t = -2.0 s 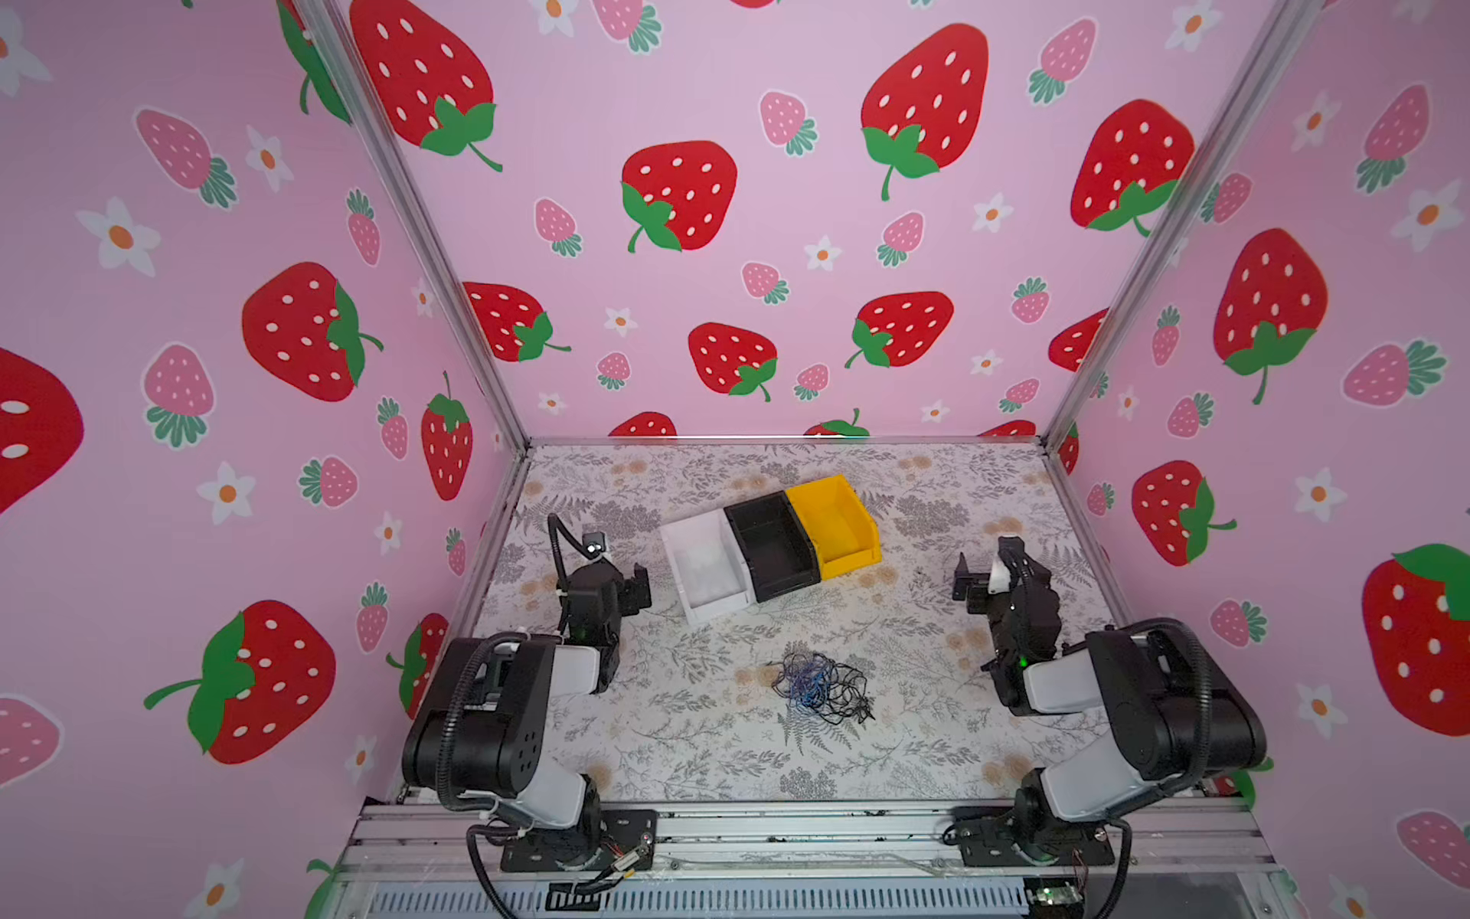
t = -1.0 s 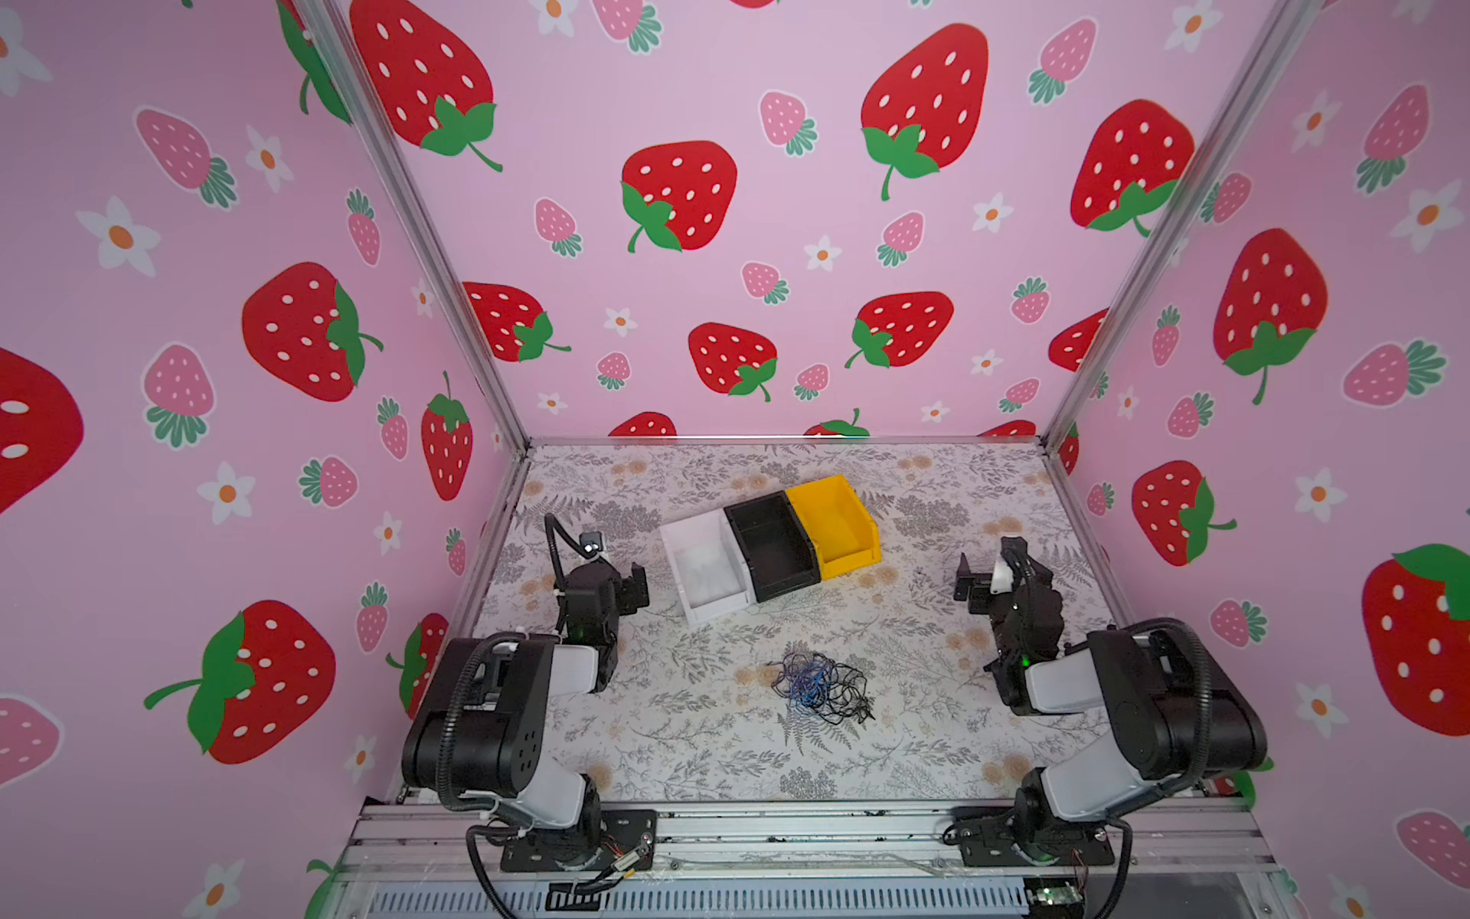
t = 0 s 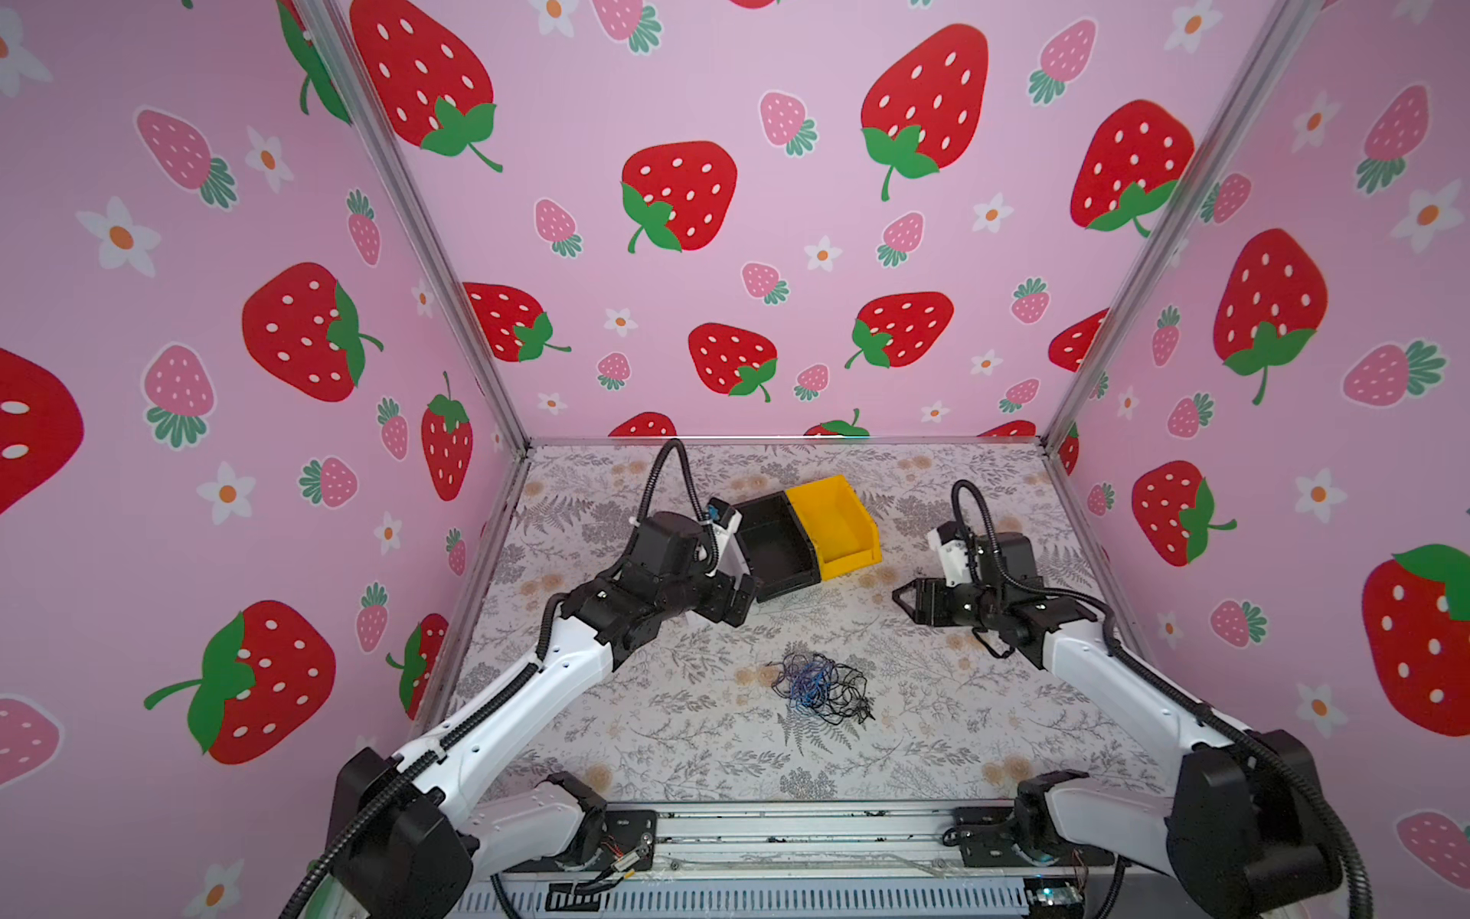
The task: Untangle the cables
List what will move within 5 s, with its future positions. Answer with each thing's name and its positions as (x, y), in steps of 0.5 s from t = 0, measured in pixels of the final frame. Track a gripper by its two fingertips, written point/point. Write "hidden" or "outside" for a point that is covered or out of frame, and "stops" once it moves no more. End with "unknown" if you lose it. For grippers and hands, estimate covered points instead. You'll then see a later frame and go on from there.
blue cable: (806, 680) (807, 681) (808, 682) (808, 682) (808, 682) (808, 682) (809, 683) (811, 684) (816, 677) (829, 661) (841, 655)
black cable: (834, 692) (834, 692) (834, 694) (834, 696) (835, 695) (836, 694) (837, 694) (838, 694) (846, 685) (860, 671) (866, 670)
robot's left gripper: (710, 556)/(759, 583) (785, 613)/(814, 654) (783, 615)/(809, 660) (779, 611)/(805, 658) (794, 619)/(818, 668) (799, 622)/(821, 674) (799, 622)/(820, 674) (810, 631)/(828, 678) (821, 652)/(826, 667) (796, 633)/(797, 633) (816, 626)/(831, 662)
robot's right gripper: (894, 594)/(918, 596) (852, 659)/(875, 663) (844, 674)/(861, 677) (848, 678)/(848, 678) (847, 619)/(853, 619) (851, 673)/(870, 673) (845, 675)/(862, 675) (855, 664)/(856, 664) (870, 645)/(870, 645) (890, 630)/(890, 630) (890, 627)/(890, 627)

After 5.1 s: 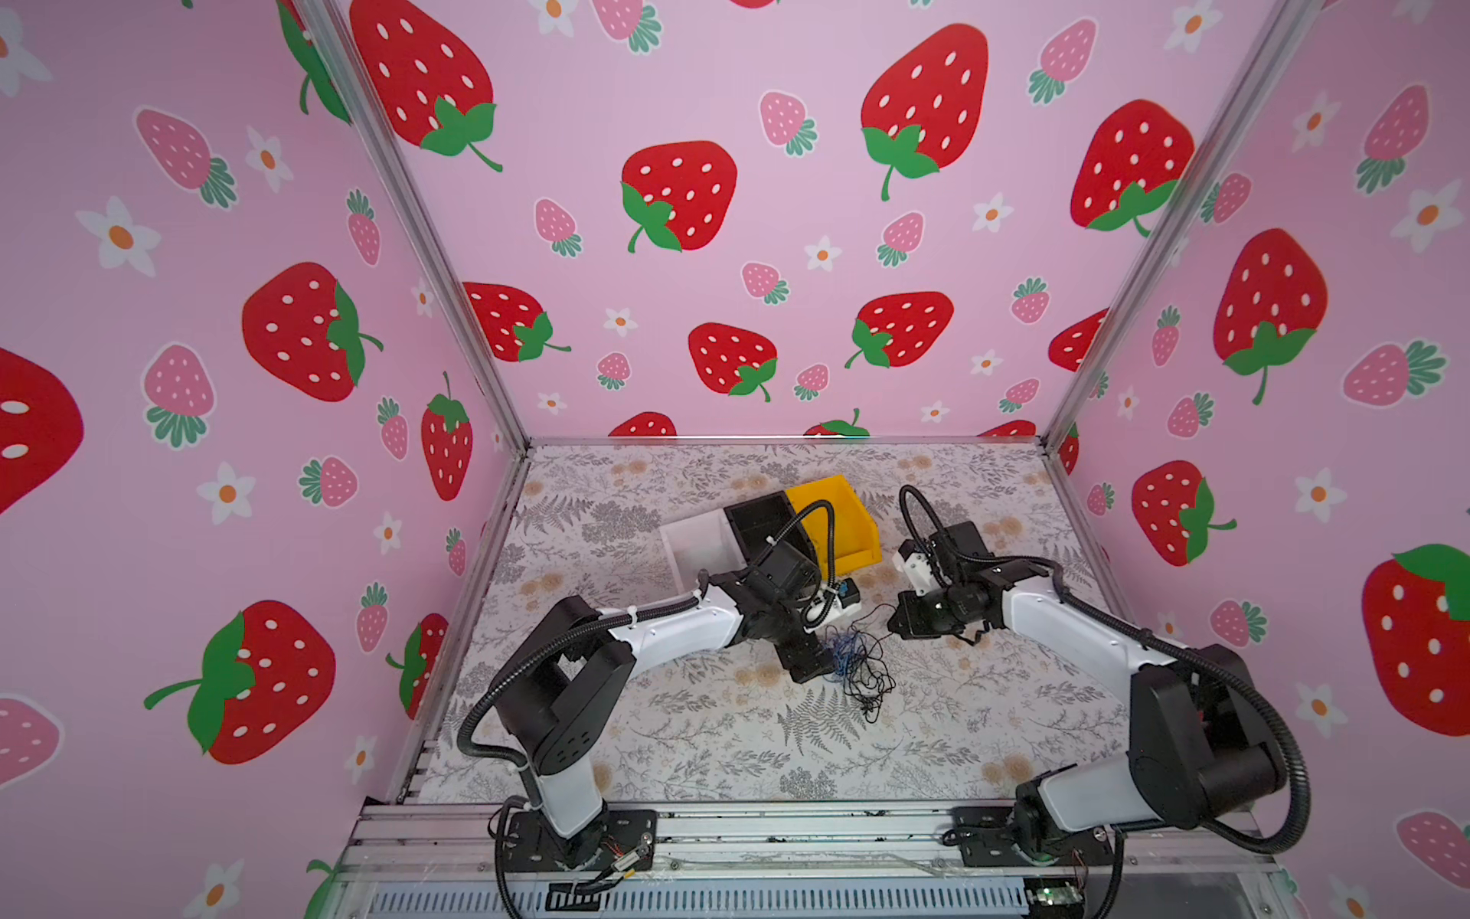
blue cable: (843, 655) (843, 655) (802, 643) (767, 635) (740, 630) (747, 626) (754, 622) (761, 620) stops
black cable: (866, 671) (866, 671) (862, 665) (861, 654) (861, 641) (857, 645) (852, 648) stops
robot's left gripper: (817, 623)/(836, 667) (830, 636)/(839, 658) (805, 639)/(806, 640) (753, 658)/(754, 659) (727, 645)/(728, 646) (727, 647)/(728, 648) (740, 636)/(741, 638) (751, 626)/(752, 627) stops
robot's right gripper: (890, 627)/(890, 627) (888, 629)/(888, 629) (901, 627)/(901, 627) (911, 611)/(912, 611) (933, 600)/(933, 600) (920, 591)/(941, 591) (829, 628)/(852, 608) (817, 633)/(837, 611) (819, 639)/(833, 611) (806, 641)/(812, 611) (799, 638)/(802, 613)

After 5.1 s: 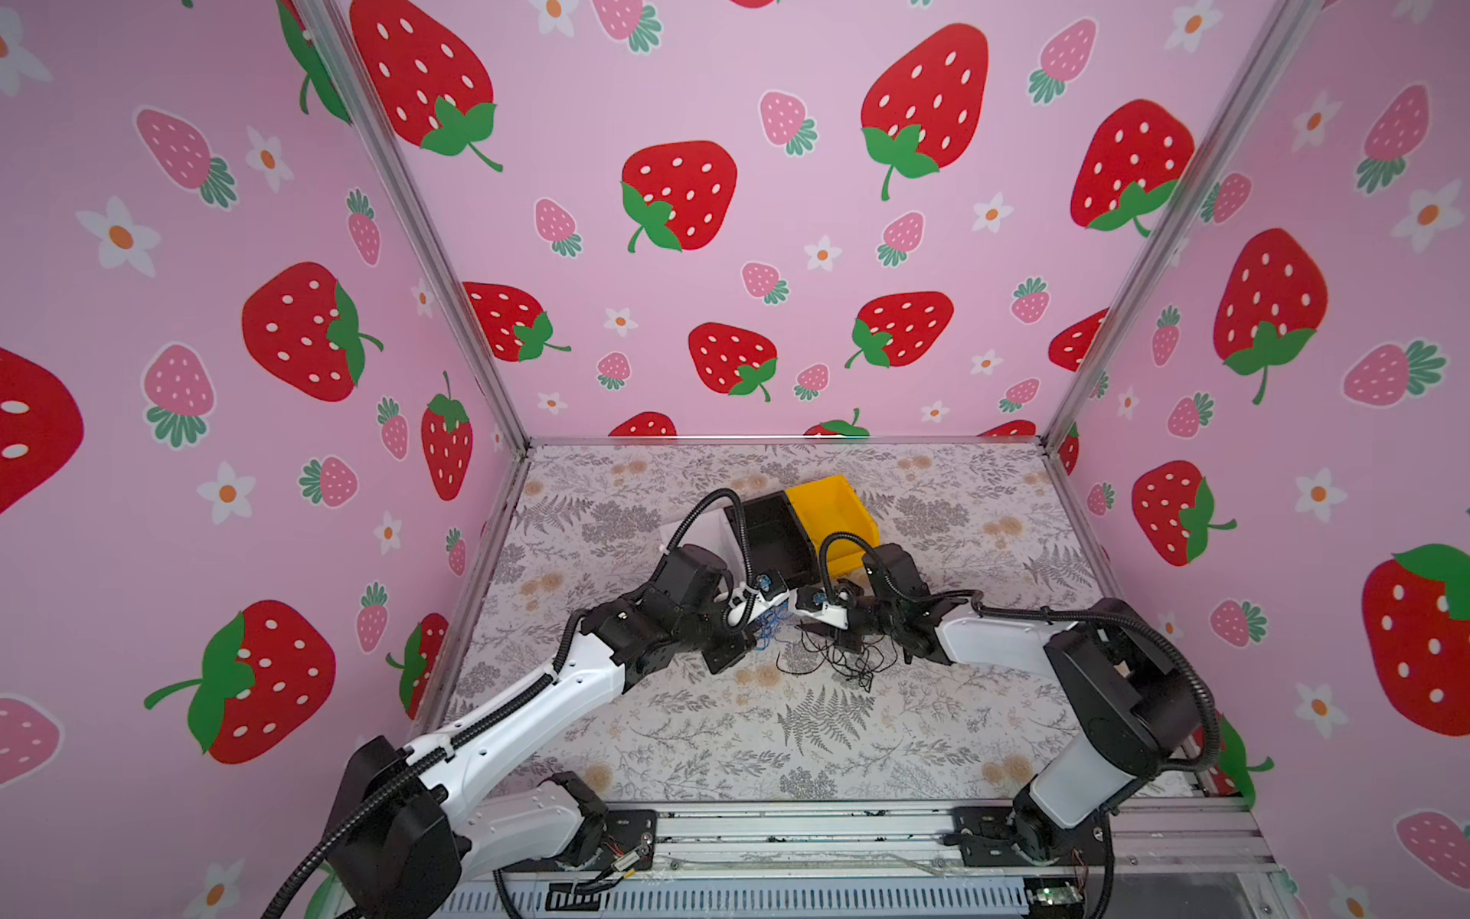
blue cable: (769, 618) (756, 618) (747, 634) (737, 646) (731, 654) stops
black cable: (843, 650) (857, 643) (861, 626) (878, 613) (882, 596) (882, 577) (875, 561) (882, 557) (882, 548) (878, 534) (882, 552)
robot's left gripper: (759, 624)/(760, 625) (746, 629)/(746, 630) (737, 646)/(738, 648) (724, 660)/(725, 661) (720, 658)/(723, 662) (725, 594)/(755, 634) (807, 554)/(833, 597) (861, 573)/(885, 618) (848, 544)/(875, 579) (856, 554)/(857, 554) (836, 554)/(837, 555)
robot's right gripper: (796, 627)/(799, 610) (826, 582)/(826, 582) (886, 550)/(887, 549) (920, 543)/(921, 543) (919, 514)/(919, 514) (907, 494)/(907, 494) (904, 468)/(904, 467) (898, 459)/(898, 459) (893, 464)/(894, 464) (908, 471)/(909, 471) (983, 506)/(983, 506)

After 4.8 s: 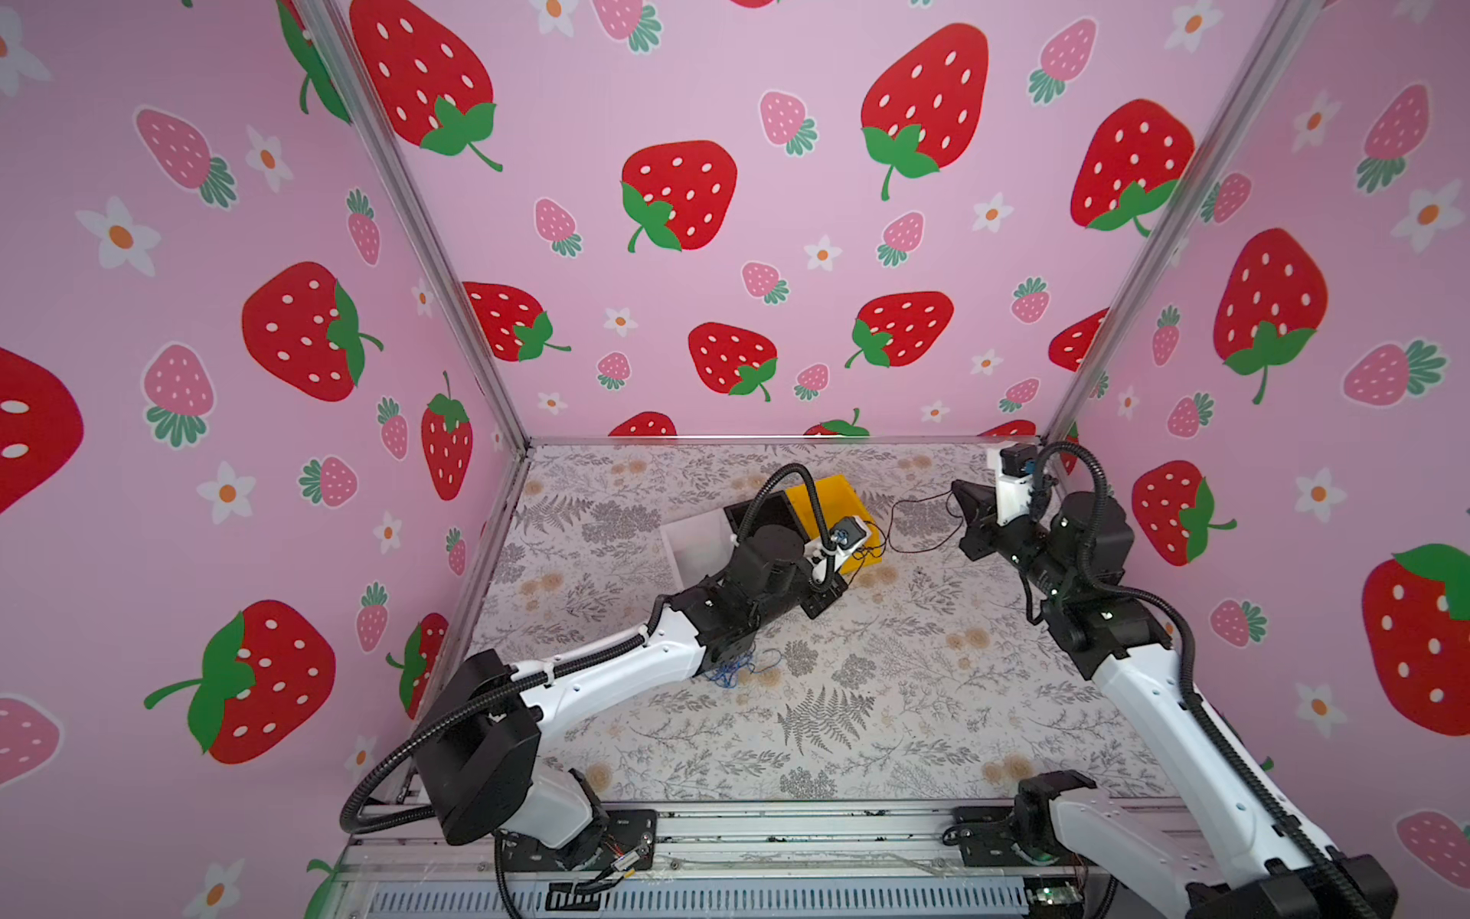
black cable: (884, 538) (877, 574) (873, 595) (865, 598) (858, 602) (845, 604) (864, 604) (875, 593) (871, 582) (866, 571) (859, 577)
robot's left gripper: (847, 549)/(847, 550) (838, 574)/(838, 575) (841, 596)/(842, 598) (820, 604)/(822, 608) (795, 612)/(798, 616) (838, 596)/(841, 600) (875, 589)/(876, 592) (883, 576)/(885, 579) (880, 565)/(882, 567) (843, 547)/(845, 548) (848, 559)/(849, 561)
robot's right gripper: (954, 484)/(954, 484) (978, 545)/(980, 545) (1012, 566)/(1012, 566) (1047, 563)/(1047, 563) (1032, 550)/(1040, 552) (972, 539)/(1000, 538) (886, 591)/(902, 582) (882, 598)/(890, 595) (889, 586)/(889, 586) (953, 542)/(954, 542) (977, 539)/(978, 539)

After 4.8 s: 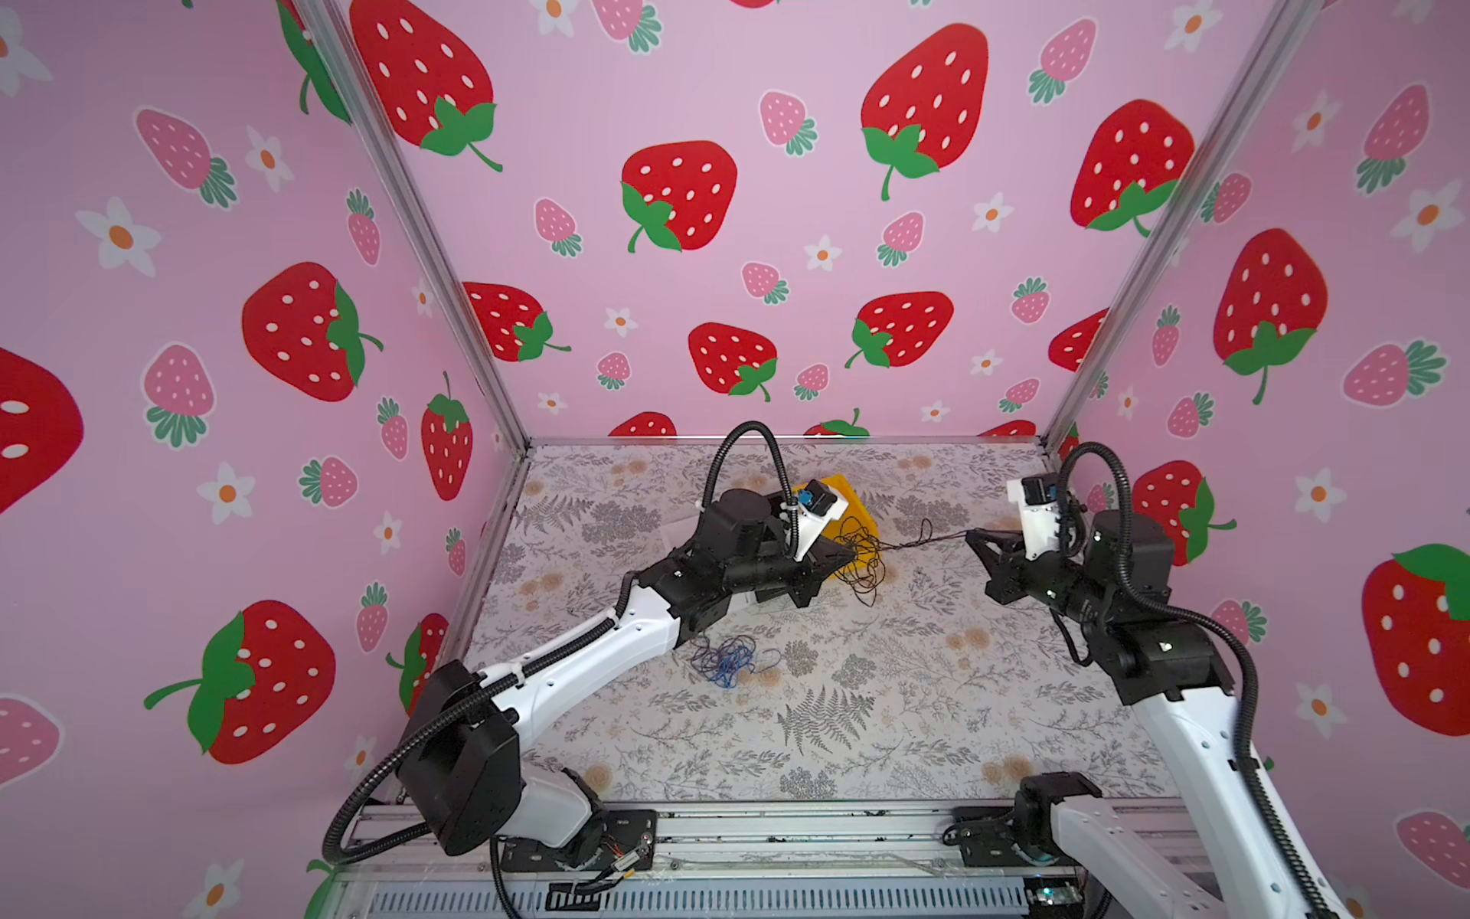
black cable: (866, 563) (849, 599) (851, 616) (857, 620) (883, 625) (904, 623) (899, 616) (898, 612) (903, 609) (873, 596) (859, 599)
robot's left gripper: (849, 551)/(850, 553) (842, 586)/(843, 588) (854, 602)/(855, 605) (863, 608)/(864, 609) (854, 602)/(857, 609) (847, 586)/(863, 621) (880, 576)/(898, 616) (905, 592)/(913, 611) (913, 588)/(913, 589) (859, 559)/(859, 560) (798, 565)/(798, 565)
robot's right gripper: (973, 534)/(973, 534) (971, 559)/(994, 558) (894, 594)/(914, 583) (873, 596)/(877, 592) (907, 567)/(907, 567) (919, 545)/(919, 545) (909, 531)/(909, 531) (909, 527)/(909, 527) (917, 523)/(917, 523) (983, 531)/(983, 531) (1022, 540)/(1023, 541)

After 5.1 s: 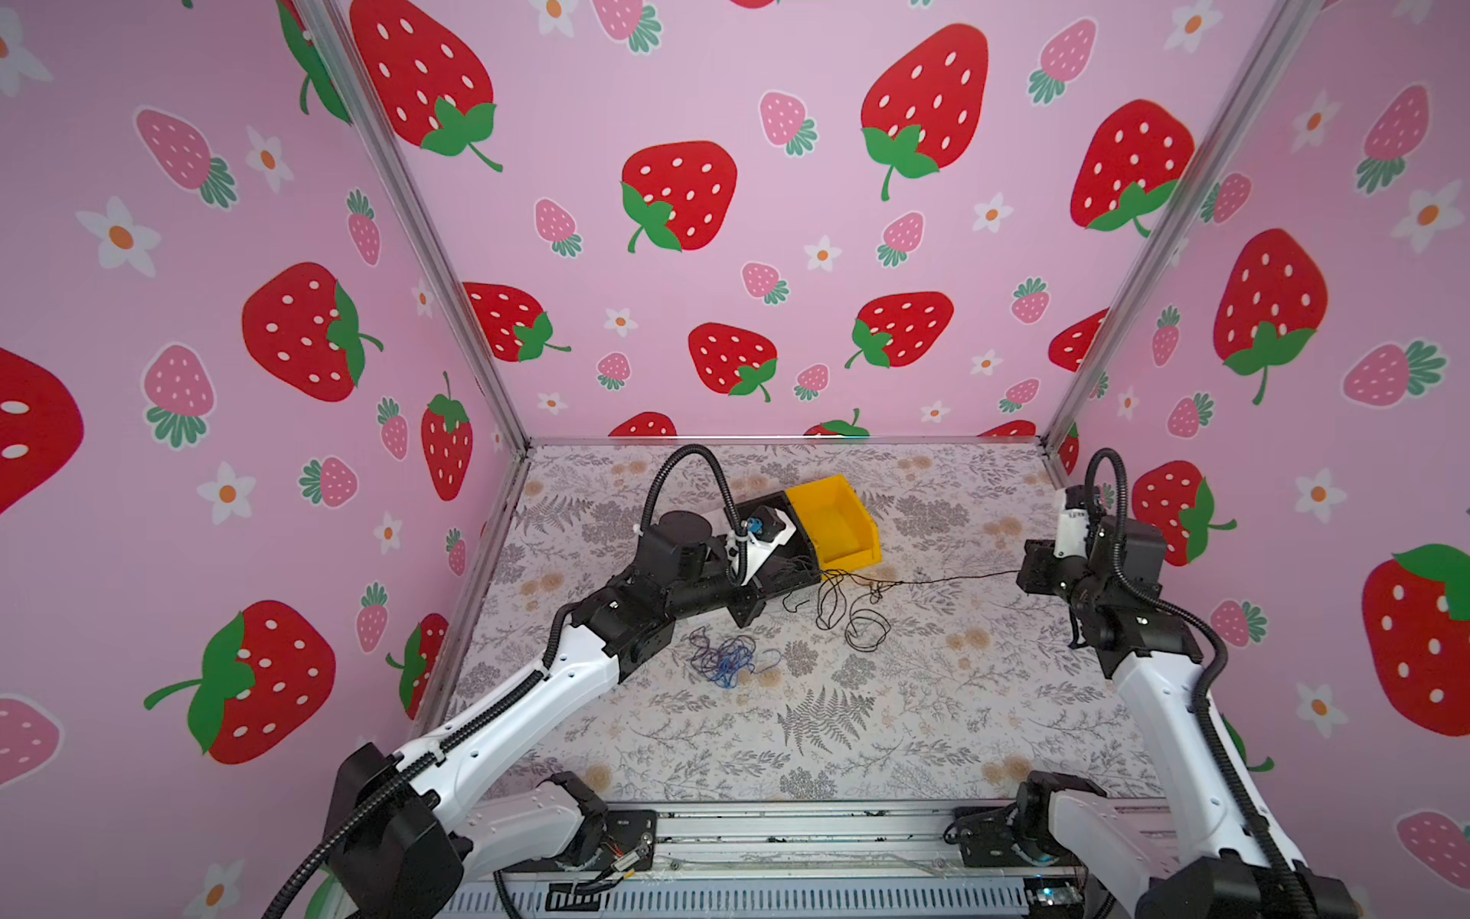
black cable: (859, 602) (859, 604) (851, 593) (845, 586) (848, 601) (853, 609) (854, 597) (855, 591) (855, 586) (863, 559) (878, 537)
robot's left gripper: (791, 564)/(791, 564) (757, 561)/(758, 562) (726, 557)/(726, 558) (707, 550)/(707, 551) (770, 564)/(770, 564) (808, 555)/(808, 556) (820, 532)/(820, 532) (830, 527)/(830, 527) (831, 523)/(831, 523) (777, 514)/(778, 515) (762, 522)/(762, 523)
robot's right gripper: (1028, 544)/(1029, 544) (1060, 550)/(1060, 550) (1079, 544)/(1079, 544) (1078, 546)/(1078, 546) (1002, 579)/(1002, 579) (960, 569)/(984, 571) (893, 584)/(911, 580) (868, 638)/(883, 636) (859, 639)/(860, 639) (942, 563)/(943, 563) (1037, 534)/(1037, 534)

